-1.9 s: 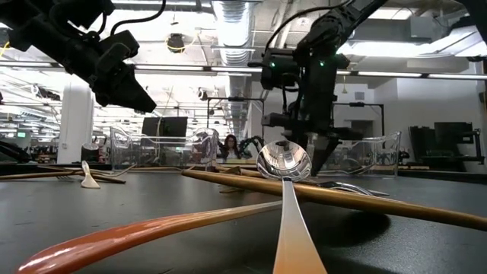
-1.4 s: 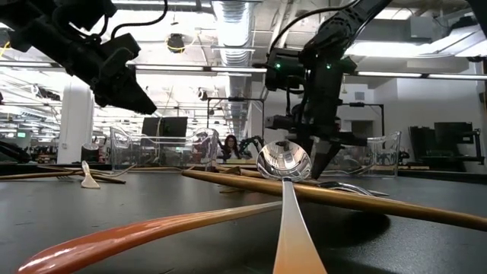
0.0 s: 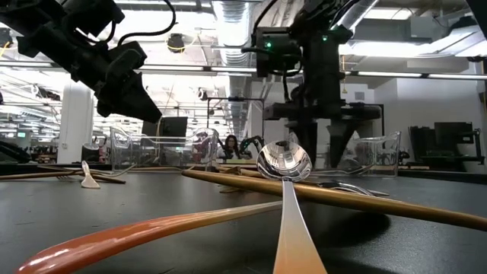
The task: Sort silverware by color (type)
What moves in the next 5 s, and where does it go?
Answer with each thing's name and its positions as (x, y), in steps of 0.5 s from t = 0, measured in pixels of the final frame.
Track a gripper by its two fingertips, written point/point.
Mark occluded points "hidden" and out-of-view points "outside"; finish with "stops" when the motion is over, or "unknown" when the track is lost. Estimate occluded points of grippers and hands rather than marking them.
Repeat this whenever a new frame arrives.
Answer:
slender metal knife: (323, 184) (325, 184) (333, 160) (363, 111) (447, 48) hidden hidden hidden hidden hidden hidden
robot's left gripper: (156, 120)/(160, 117) (156, 121)/(159, 118) (156, 121)/(159, 118) (156, 121)/(159, 117) (158, 118)/(161, 115) (160, 114)/(165, 110) (170, 87)/(174, 80) (171, 50)/(175, 41) (136, 72)/(143, 64) (110, 83)/(117, 75) (108, 73)/(113, 64)
robot's right gripper: (313, 169)/(337, 168) (320, 192)/(341, 190) (326, 205)/(329, 204) (368, 112)/(368, 112) outside outside outside outside/(455, 21) (304, 31)/(310, 46) (181, 88)/(193, 103) (137, 133)/(151, 146)

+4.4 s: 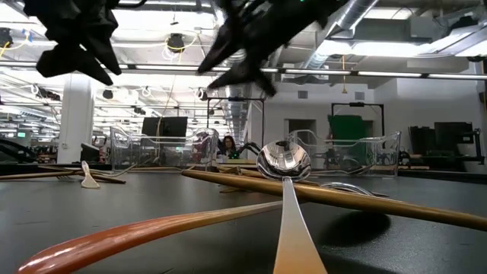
gold fork: (70, 174) (70, 174) (70, 174) (70, 174) (68, 173) (105, 153) (167, 123) (184, 115) (181, 148) (169, 168) (169, 168)
pale gold knife: (88, 177) (88, 177) (88, 177) (89, 177) (89, 177) (95, 179) (107, 182) stops
robot's left gripper: (112, 83)/(119, 75) (107, 81)/(113, 73) (104, 58)/(109, 49) (102, 60)/(108, 53) (102, 60)/(108, 53) (102, 60)/(108, 53) (106, 57)/(111, 52) (107, 56)/(112, 52) (106, 57)/(113, 52) (107, 80)/(115, 77) (134, 100)/(143, 97)
robot's right gripper: (195, 72)/(206, 88) (142, 125)/(156, 138) (129, 147)/(143, 160) (124, 164)/(138, 177) (124, 164)/(129, 169) (153, 141)/(154, 141) (199, 97)/(199, 97) (206, 81)/(206, 81) (199, 115)/(202, 117) (203, 109)/(213, 118) (245, 114)/(251, 119)

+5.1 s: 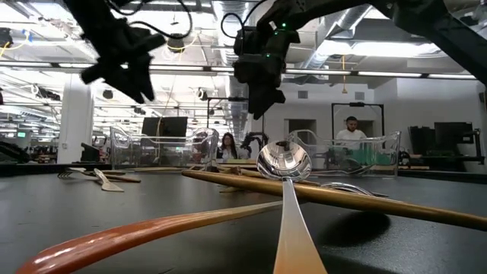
gold knife: (304, 183) (304, 183) (304, 183) (307, 183) (315, 183) (324, 181) (332, 178) (335, 177) (331, 177) (315, 183) (310, 185)
robot's left gripper: (146, 103)/(154, 101) (171, 96)/(177, 91) (152, 75)/(156, 72) (148, 80)/(150, 77) (140, 86)/(142, 83) stops
robot's right gripper: (250, 112)/(255, 118) (246, 104)/(253, 111) (231, 112)/(240, 116) (238, 167)/(247, 169) (234, 185)/(245, 187) (237, 153)/(255, 157) (258, 174)/(279, 177) (256, 183)/(271, 185) (257, 177)/(273, 179) (254, 174)/(271, 177) (257, 161)/(273, 167)

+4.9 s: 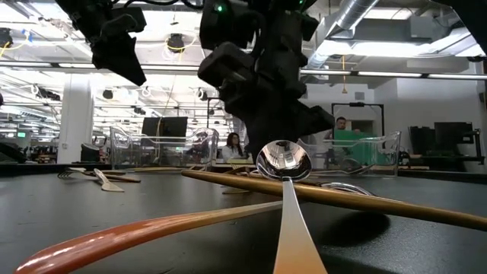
silver spoon with reddish handle: (282, 180) (282, 180) (282, 180) (282, 180) (271, 122) (331, 100) (330, 117) (336, 150) (340, 170) stops
robot's right gripper: (259, 164)/(276, 171) (260, 160)/(276, 164) (259, 180)/(276, 182) (270, 191)/(278, 192) (268, 125)/(270, 126) (332, 103)/(332, 103) (340, 124)/(340, 123) (335, 126)/(336, 125) (296, 121)/(302, 122) (229, 75)/(237, 82) (210, 51)/(217, 59)

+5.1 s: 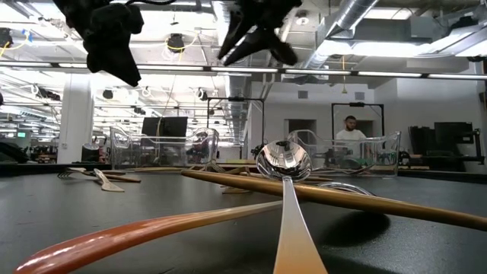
gold knife: (310, 185) (310, 185) (310, 185) (310, 185) (315, 168) (357, 83) (468, 10) hidden hidden hidden hidden
robot's left gripper: (136, 85)/(138, 81) (136, 79)/(137, 73) (133, 76)/(137, 69) (126, 79)/(131, 71) (129, 89)/(134, 83) (139, 85)/(144, 79) (154, 74)/(159, 67) (152, 74)/(158, 67) (144, 64)/(149, 55) (145, 63)/(151, 53) (138, 61)/(143, 49)
robot's right gripper: (217, 56)/(224, 63) (249, 43)/(258, 51) (234, 95)/(250, 105) (271, 171)/(291, 175) (295, 200)/(302, 199) (343, 84)/(345, 85) outside outside outside outside/(440, 17) (294, 18)/(307, 46)

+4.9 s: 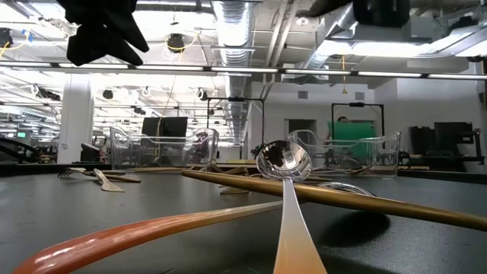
silver spoon with orange handle: (291, 207) (291, 207) (291, 207) (291, 207) (291, 207) (289, 204) (285, 200) (293, 168) (303, 128) (314, 89) (332, 94)
silver spoon with red-orange handle: (194, 221) (194, 221) (194, 221) (194, 221) (194, 221) (194, 221) (194, 221) (204, 215) (217, 207) (230, 199) (232, 198)
large gold fork: (339, 199) (339, 199) (339, 199) (339, 199) (339, 199) (336, 199) (332, 200) (347, 202) (366, 204) (384, 207) (388, 207)
robot's left gripper: (141, 62)/(146, 51) (131, 56)/(135, 44) (131, 56)/(134, 44) (132, 58)/(136, 46) (133, 58)/(137, 47) (134, 59)/(138, 49) (129, 63)/(133, 54) (121, 74)/(124, 67) (126, 78)/(128, 76) (132, 91)/(134, 90) (136, 92)/(141, 90)
robot's right gripper: outside/(310, 23) (264, 101)/(288, 130) (297, 141)/(317, 157) (283, 129)/(301, 150) (289, 124)/(304, 148) (271, 153)/(287, 174) (266, 156)/(268, 158) (259, 117)/(260, 118) (252, 57)/(254, 57) (296, 56)/(297, 56) (327, 69)/(328, 69)

